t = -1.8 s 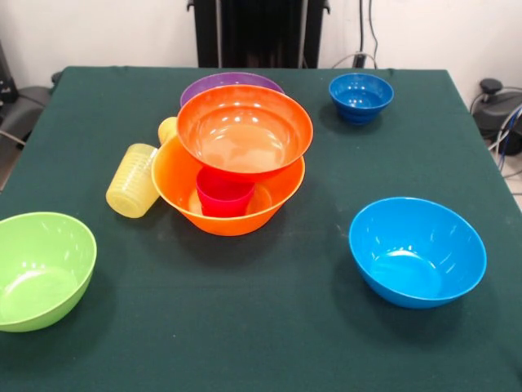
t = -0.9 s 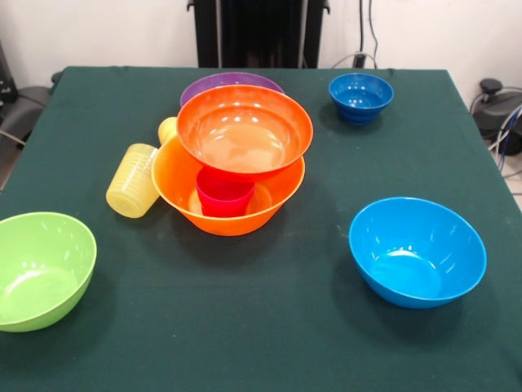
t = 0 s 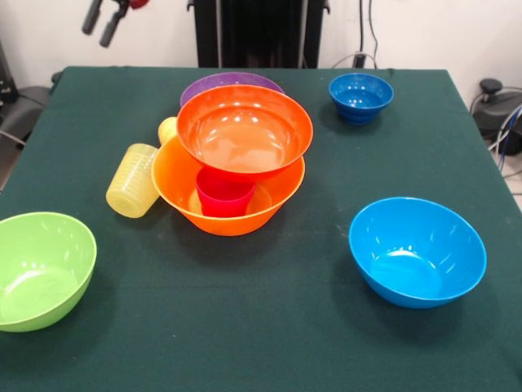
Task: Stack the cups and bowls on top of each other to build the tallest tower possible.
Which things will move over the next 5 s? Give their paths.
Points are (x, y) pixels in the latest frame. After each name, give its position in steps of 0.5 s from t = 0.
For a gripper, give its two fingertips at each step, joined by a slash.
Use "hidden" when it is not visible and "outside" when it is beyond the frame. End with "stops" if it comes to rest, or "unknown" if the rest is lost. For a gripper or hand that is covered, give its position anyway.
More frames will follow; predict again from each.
robot gripper: (86, 32)/(104, 45) (108, 64)/(122, 73) (125, 79)/(136, 84) (127, 87)/(137, 94) (129, 93)/(139, 102) (136, 99)/(144, 107) (140, 103)/(148, 110) (141, 107)/(148, 114) (140, 109)/(147, 116) (139, 112)/(146, 118) (138, 115)/(145, 121)

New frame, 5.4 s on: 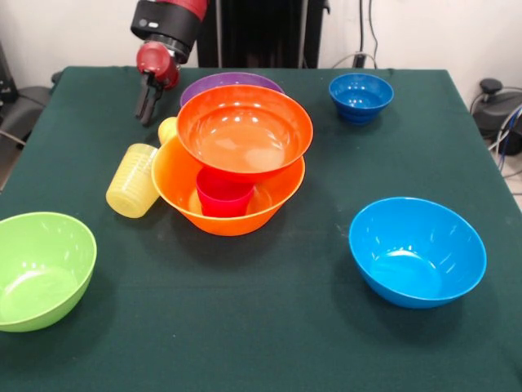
robot gripper: (138, 117)/(144, 123) (136, 123)/(141, 128) (137, 129)/(142, 133) (144, 136)/(148, 140) (147, 141)/(151, 143) (143, 143)/(146, 145) (134, 144)/(138, 146) (123, 144)/(130, 146) (126, 144)/(134, 147) (134, 144)/(144, 149) (138, 142)/(154, 149)

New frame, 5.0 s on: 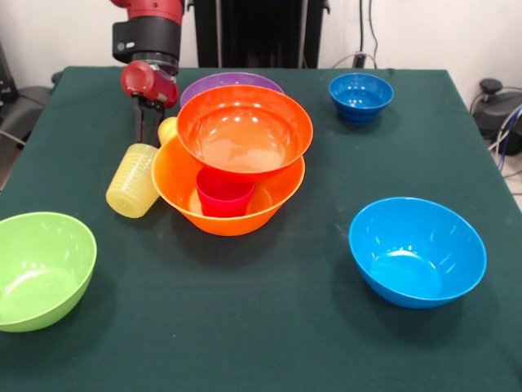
deep orange bowl: (228, 181) (231, 181) (251, 185) stops
shallow orange bowl: (245, 133) (248, 134) (271, 140) stops
red cup: (225, 193) (227, 194) (238, 196) stops
robot gripper: (139, 141)/(155, 149) (139, 142)/(157, 150) (144, 136)/(160, 147) (147, 117)/(163, 130) (146, 114)/(162, 128) (146, 111)/(162, 127) (145, 111)/(162, 127) (142, 127)/(158, 142) (142, 145)/(158, 159) (139, 152)/(156, 166) (138, 154)/(154, 168)

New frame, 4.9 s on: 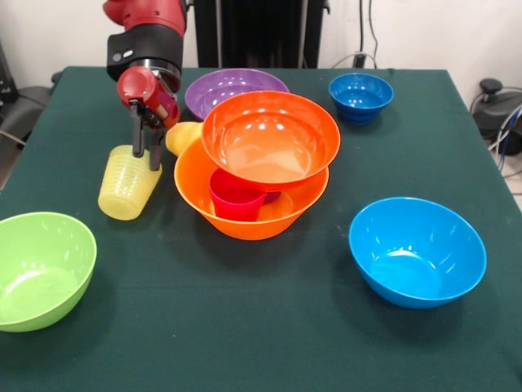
translucent yellow ribbed cup: (130, 181) (128, 181) (131, 182) (137, 182) stops
robot gripper: (138, 155)/(154, 169) (136, 148)/(153, 161) (133, 136)/(149, 151) (130, 129)/(147, 144) (145, 135)/(160, 145) (147, 140)/(160, 149) (142, 136)/(155, 147) (140, 136)/(153, 147) (138, 137)/(152, 148) (138, 137)/(151, 148) (134, 134)/(149, 148)

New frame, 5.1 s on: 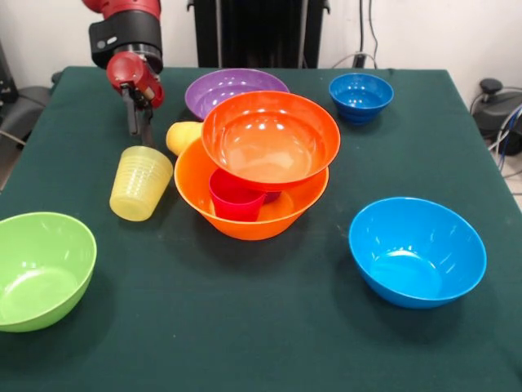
translucent yellow ribbed cup: (140, 183) (140, 183) (140, 184) (139, 186) (139, 188) (138, 188) (135, 192) (134, 197) (134, 201) (135, 203) (135, 205)
robot gripper: (134, 134)/(148, 148) (129, 130)/(144, 145) (129, 135)/(144, 150) (128, 142)/(144, 156) (131, 153)/(145, 164) (133, 161)/(146, 171) (128, 165)/(142, 176) (126, 171)/(141, 181) (126, 175)/(141, 184) (127, 177)/(141, 186) (132, 179)/(138, 183)

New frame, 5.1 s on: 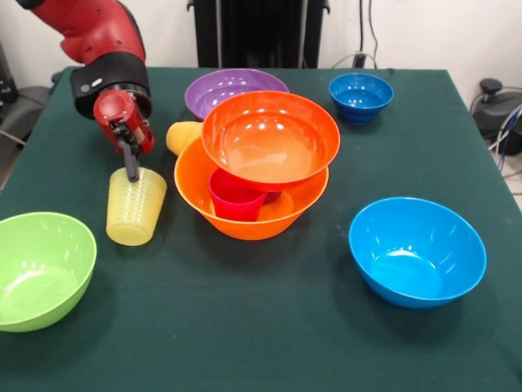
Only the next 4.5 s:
translucent yellow ribbed cup: (135, 206) (141, 208) (147, 208) (147, 207) (135, 202) (129, 197) (131, 192) (132, 185) (126, 174) (115, 154)
robot gripper: (134, 180)/(137, 182) (146, 183)/(149, 185) (158, 185)/(159, 187) (159, 186)/(160, 188) (143, 181)/(144, 182) (141, 176)/(141, 178) (150, 174)/(148, 176) (153, 171)/(152, 173) (146, 163)/(145, 165) (133, 147)/(133, 149)

